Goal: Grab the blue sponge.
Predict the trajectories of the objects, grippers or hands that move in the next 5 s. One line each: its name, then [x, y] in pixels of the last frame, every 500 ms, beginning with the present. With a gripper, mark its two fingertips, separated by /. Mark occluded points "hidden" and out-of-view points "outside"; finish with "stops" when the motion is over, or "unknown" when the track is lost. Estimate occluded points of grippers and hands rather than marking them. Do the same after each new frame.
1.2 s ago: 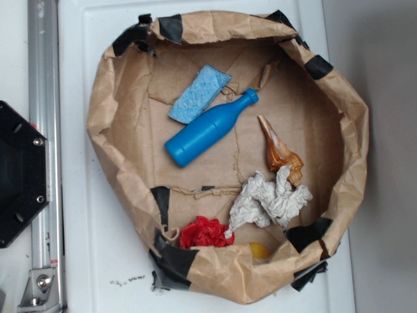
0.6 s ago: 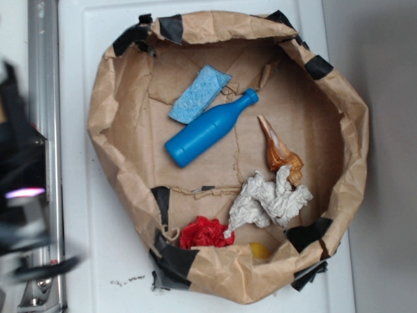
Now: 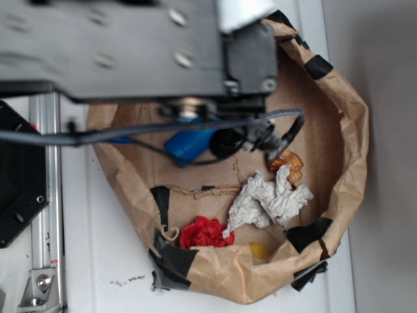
blue sponge: [199, 95] [199, 95] [200, 97] [201, 101] [199, 100] [198, 100] [197, 100] [194, 97] [191, 95] [191, 95] [194, 99]
blue plastic bottle: [208, 129] [208, 129] [209, 131] [209, 134] [205, 134] [200, 139] [197, 138] [195, 138] [194, 139] [199, 141] [203, 145]
black robot gripper: [160, 82]/[218, 117] [172, 75]/[224, 107] [188, 76]/[232, 104] [206, 87]/[240, 111] [208, 85]/[237, 110] [199, 83]/[233, 110] [193, 80]/[228, 107] [181, 76]/[215, 102] [169, 70]/[203, 96] [180, 69]/[212, 94] [197, 71]/[225, 96]

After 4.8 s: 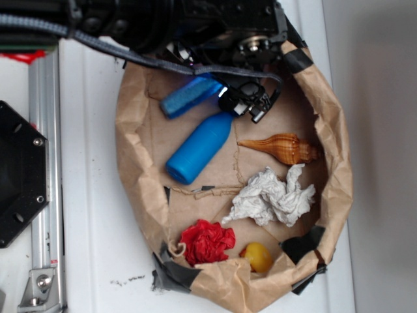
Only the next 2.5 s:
blue sponge: [192, 95] [196, 104] [197, 107] [194, 107] [184, 108] [199, 92]
blue plastic bottle: [203, 143] [203, 147] [201, 146] [196, 142] [193, 142] [182, 134]
black robot gripper: [194, 69]/[223, 92] [202, 75]/[229, 101] [205, 80]/[230, 102] [206, 83]/[224, 100] [198, 83]/[214, 102] [218, 62]/[231, 82]

